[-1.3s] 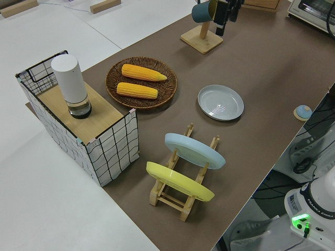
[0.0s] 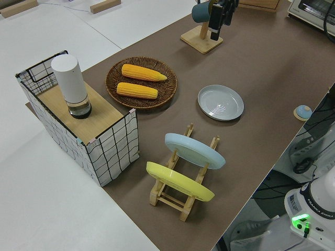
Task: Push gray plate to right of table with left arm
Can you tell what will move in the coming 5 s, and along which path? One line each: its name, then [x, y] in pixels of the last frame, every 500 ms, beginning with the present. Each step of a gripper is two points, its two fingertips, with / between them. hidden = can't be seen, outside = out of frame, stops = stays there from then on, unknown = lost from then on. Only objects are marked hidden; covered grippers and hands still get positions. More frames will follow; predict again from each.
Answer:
gray plate: [221, 102] [221, 102] [221, 102] [221, 102] [221, 103] [221, 103] [220, 103] [224, 98] [229, 91] [237, 82] [246, 73]
black robot gripper: [214, 39]/[227, 25] [210, 70]/[221, 55] [205, 101]/[216, 86] [208, 111]/[217, 98] [211, 120]/[217, 109] [211, 120]/[215, 112] [212, 119]/[214, 116] [217, 114]/[218, 111] [223, 106]/[224, 103] [233, 97]/[234, 94] [244, 87]/[246, 84]

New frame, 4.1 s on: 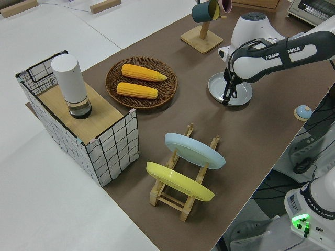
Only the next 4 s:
gray plate: [230, 89] [239, 80] [248, 70] [256, 63] [262, 58] stops
black robot gripper: [225, 104]/[226, 101] [236, 94]/[238, 91] [247, 84]/[249, 81] [257, 77]/[259, 73] [263, 74]/[266, 70] [258, 68]/[262, 61] [248, 62]/[255, 52] [238, 52]/[248, 41] [228, 41]/[241, 28]

